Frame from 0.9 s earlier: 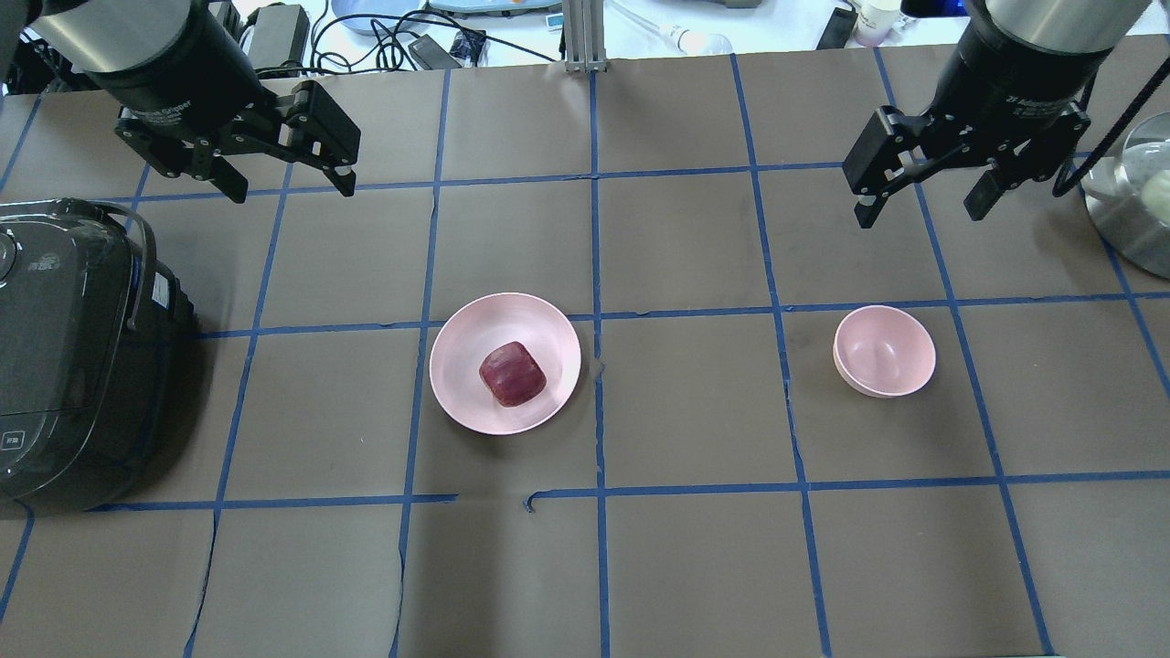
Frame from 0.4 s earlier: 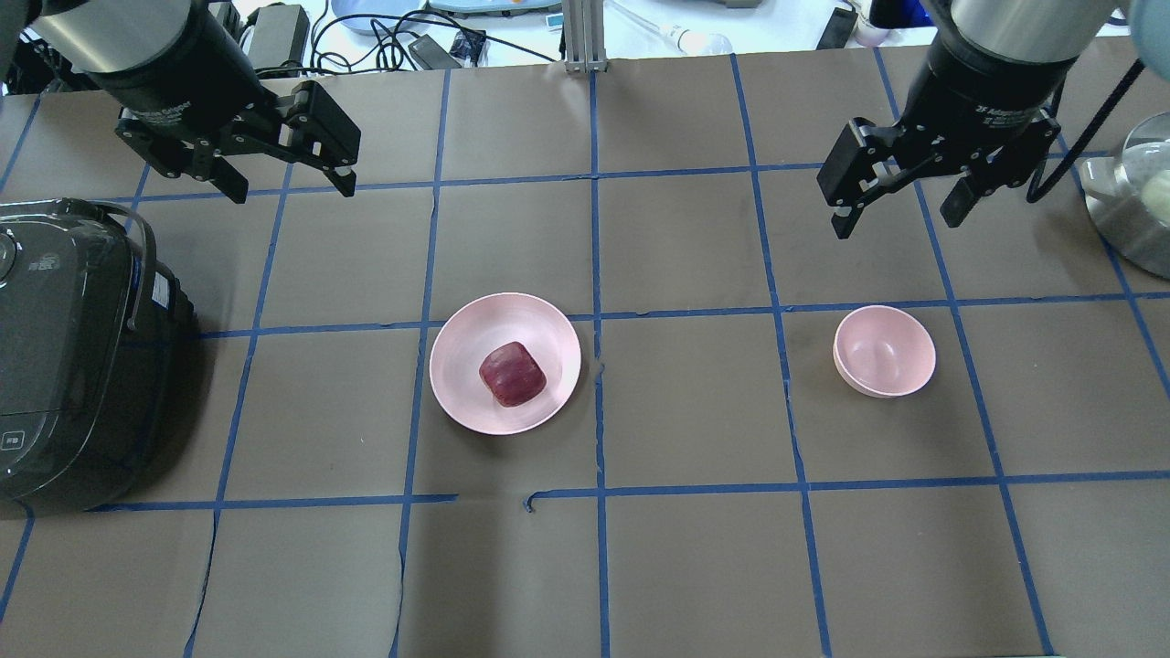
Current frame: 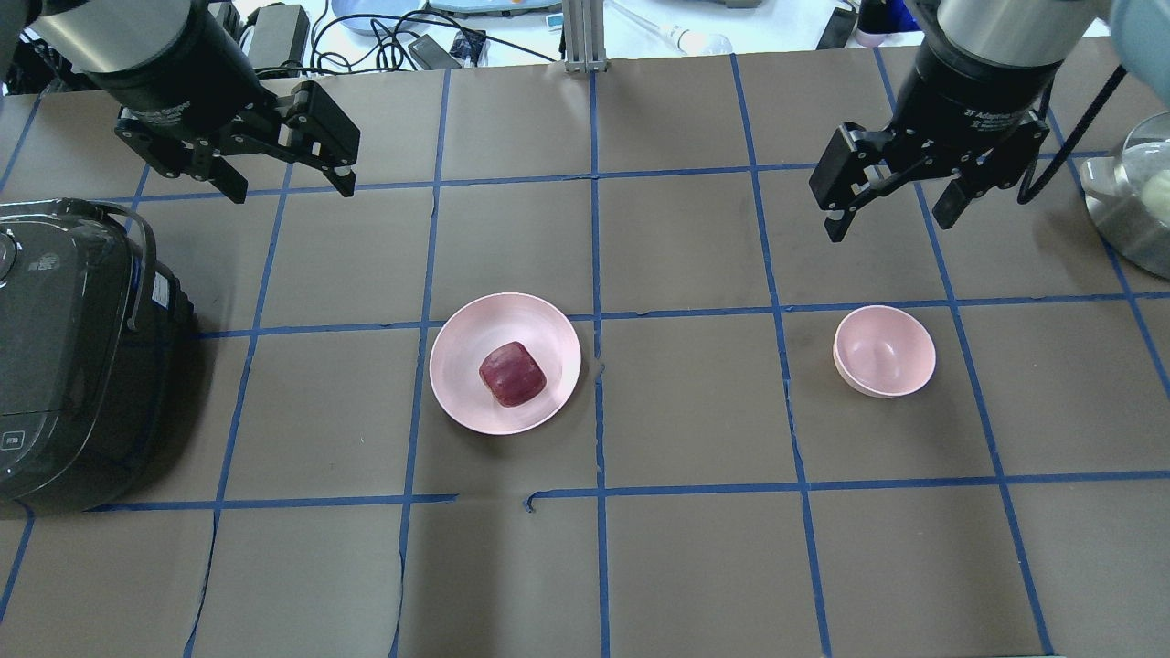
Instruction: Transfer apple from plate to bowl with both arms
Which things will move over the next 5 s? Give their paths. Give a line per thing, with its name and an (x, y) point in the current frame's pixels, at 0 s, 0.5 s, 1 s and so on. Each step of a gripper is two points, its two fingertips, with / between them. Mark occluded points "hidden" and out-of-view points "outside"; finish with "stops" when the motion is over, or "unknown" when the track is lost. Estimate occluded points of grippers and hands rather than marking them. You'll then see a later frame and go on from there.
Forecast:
robot's left gripper: (249, 195)/(348, 188) (246, 194)/(346, 187) (247, 194)/(346, 187) (242, 196)/(342, 189) (239, 203)/(340, 196) (239, 204)/(339, 198) (249, 205)/(347, 197) (353, 265)/(438, 238) (454, 349)/(518, 309) (479, 379)/(537, 341) (482, 389)/(536, 355)
robot's right gripper: (836, 236)/(936, 226) (840, 236)/(939, 225) (845, 220)/(944, 209) (847, 216)/(946, 205) (848, 214)/(946, 204) (849, 214)/(948, 204) (887, 190)/(983, 184) (925, 246)/(1005, 242) (906, 314)/(974, 309) (898, 344)/(959, 343) (912, 369)/(923, 369)

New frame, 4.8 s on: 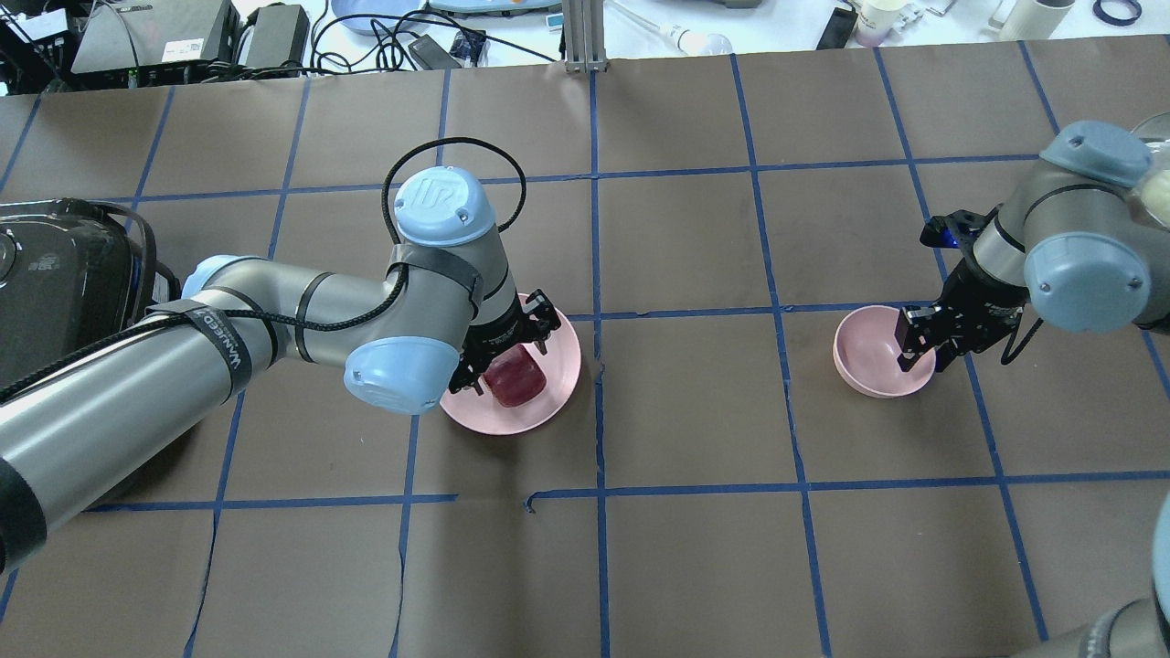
red apple: (512, 373) (515, 362) (518, 338) (548, 308) (600, 303) (676, 333) (712, 353) (710, 363) stops
small pink bowl: (885, 351) (849, 330) (794, 320) (735, 343) (707, 362) stops
robot's left gripper: (481, 387)/(538, 350) (490, 386)/(531, 360) (493, 345)/(537, 323) (509, 301)/(557, 280) (577, 318)/(616, 281) (654, 351)/(687, 309) (690, 373)/(720, 331) (683, 374)/(727, 321) (623, 277)/(688, 234) (472, 204)/(562, 186) (342, 187)/(441, 195)
robot's right gripper: (899, 364)/(940, 365) (917, 351)/(921, 351) (829, 337)/(833, 337) (756, 368)/(760, 368) (724, 364)/(760, 370) (775, 284)/(847, 291) (870, 223)/(954, 224) (887, 210)/(977, 211) (893, 180)/(991, 181) (855, 183)/(955, 175) (857, 187)/(960, 177)

